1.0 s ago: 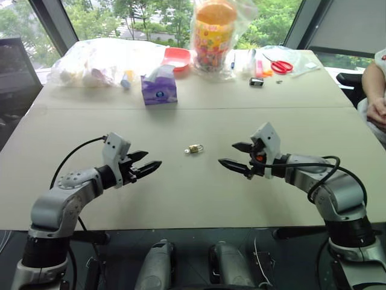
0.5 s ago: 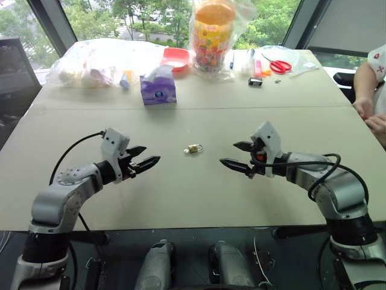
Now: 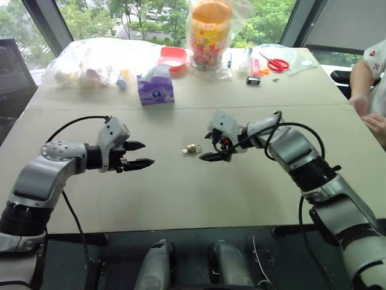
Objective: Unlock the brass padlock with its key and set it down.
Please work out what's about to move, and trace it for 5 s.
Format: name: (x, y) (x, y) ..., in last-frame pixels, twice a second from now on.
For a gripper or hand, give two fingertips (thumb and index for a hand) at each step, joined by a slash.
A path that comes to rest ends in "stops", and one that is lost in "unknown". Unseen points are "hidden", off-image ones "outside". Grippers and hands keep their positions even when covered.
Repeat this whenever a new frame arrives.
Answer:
brass padlock: (193, 149) (192, 148) (192, 143) (185, 121) (185, 121) (186, 124) (186, 125) (186, 123) (182, 119) stops
small silver key: (185, 151) (183, 150) (183, 143) (174, 122) (176, 123) (176, 125) (176, 125) (177, 123) hidden hidden hidden
left gripper: (146, 146)/(155, 161) (146, 155)/(157, 169) (149, 143)/(161, 153) (168, 120)/(171, 121) (173, 121)/(176, 123) (176, 123)/(177, 125) (176, 124)/(178, 126) (177, 121)/(179, 124) (174, 120)/(176, 122) (177, 117)/(179, 120) (178, 116)/(180, 118)
right gripper: (204, 137)/(198, 157) (188, 139)/(186, 159) (188, 140)/(187, 145) (178, 118)/(177, 124) (179, 119)/(178, 125) (179, 121)/(178, 127) (179, 122)/(178, 128) (180, 121)/(179, 127) (176, 115)/(176, 123) (177, 114)/(177, 122) (203, 108)/(193, 135)
human hand on the left: (364, 112)/(360, 117) (361, 111)/(357, 116) (360, 111)/(356, 115) (359, 109)/(355, 114) (361, 103)/(355, 112) (366, 102)/(360, 108) (369, 103)/(363, 109) stops

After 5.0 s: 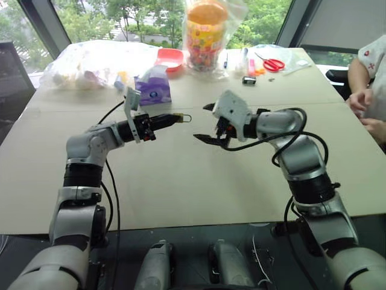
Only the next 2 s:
brass padlock: (182, 118) (190, 122) (189, 123) (191, 123) (215, 148)
left gripper: (178, 116)/(180, 118) (185, 119)/(188, 122) (185, 118)/(187, 120) (186, 118)/(188, 121) (212, 143)/(214, 146)
right gripper: (203, 108)/(193, 135) (211, 97)/(193, 119) (212, 103)/(195, 123) (223, 111)/(208, 132) (232, 142)/(222, 169)

